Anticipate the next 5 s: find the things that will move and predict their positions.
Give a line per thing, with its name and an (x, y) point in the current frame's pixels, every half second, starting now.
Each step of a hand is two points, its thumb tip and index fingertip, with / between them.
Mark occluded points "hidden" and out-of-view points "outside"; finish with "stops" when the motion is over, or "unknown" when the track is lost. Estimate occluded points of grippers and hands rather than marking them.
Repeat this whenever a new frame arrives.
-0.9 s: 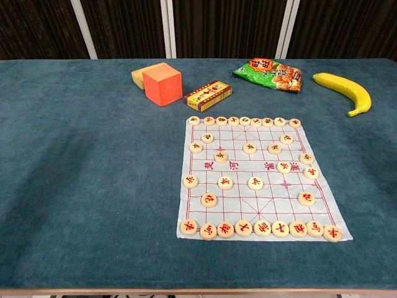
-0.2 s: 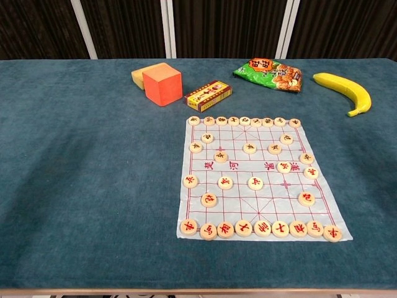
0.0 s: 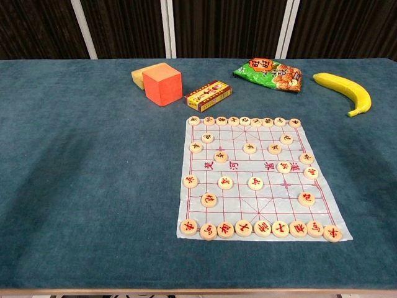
right robot hand: outside (390, 117)/(367, 55) (342, 163)/(332, 138) (329, 175)/(323, 153) (319, 176)/(315, 158) (315, 175)/(312, 160) (313, 176)/(310, 160) (312, 178)/(310, 163) (311, 177)/(309, 162) (309, 178)/(307, 164) (308, 180)/(308, 167)

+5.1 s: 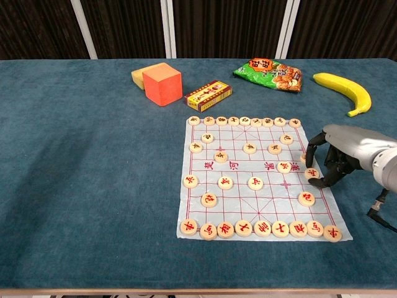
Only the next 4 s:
round xiangqi piece with red soldier character: (311, 174) (313, 176) (310, 162) (309, 150) (309, 153) stops
right robot hand: (308, 181)/(308, 167) (310, 183)/(311, 169) (307, 168)/(308, 155) (305, 156)/(308, 143) (306, 159)/(309, 146) (307, 159)/(310, 146) (308, 160)/(310, 147) (307, 160)/(307, 145) (306, 160)/(304, 140)

